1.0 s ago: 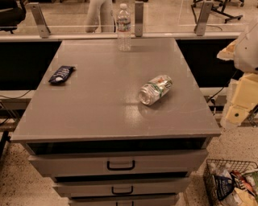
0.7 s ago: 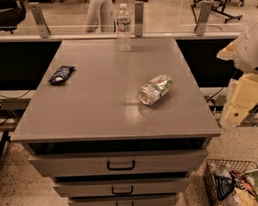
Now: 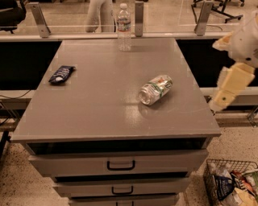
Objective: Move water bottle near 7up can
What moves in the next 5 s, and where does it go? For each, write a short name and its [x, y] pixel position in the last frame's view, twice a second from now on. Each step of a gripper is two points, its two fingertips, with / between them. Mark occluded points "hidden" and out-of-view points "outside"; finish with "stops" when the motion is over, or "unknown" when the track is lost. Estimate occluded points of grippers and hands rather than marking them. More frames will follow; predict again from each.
robot gripper: [214, 109]/[214, 45] [199, 91]/[204, 35] [185, 74]/[195, 25] [162, 66]/[180, 27] [139, 58]/[165, 28] [125, 51]/[151, 28] [117, 45]/[139, 26] [112, 40]/[133, 25] [108, 35]/[127, 23] [114, 31]/[123, 24] [119, 29]/[126, 24]

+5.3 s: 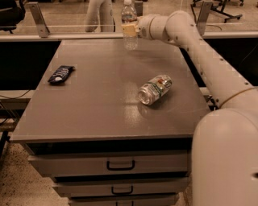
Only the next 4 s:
clear plastic water bottle: [130, 25] [137, 30] [144, 35] [147, 42] [145, 50] [143, 56] [142, 60] stops
robot gripper: [122, 28]/[129, 23] [128, 34]/[136, 27] [135, 39]/[143, 31] [137, 46]/[145, 37] [135, 54]/[144, 45] [133, 59]/[141, 50] [133, 64]/[141, 54] [131, 71]/[150, 52] [134, 78]/[162, 49]

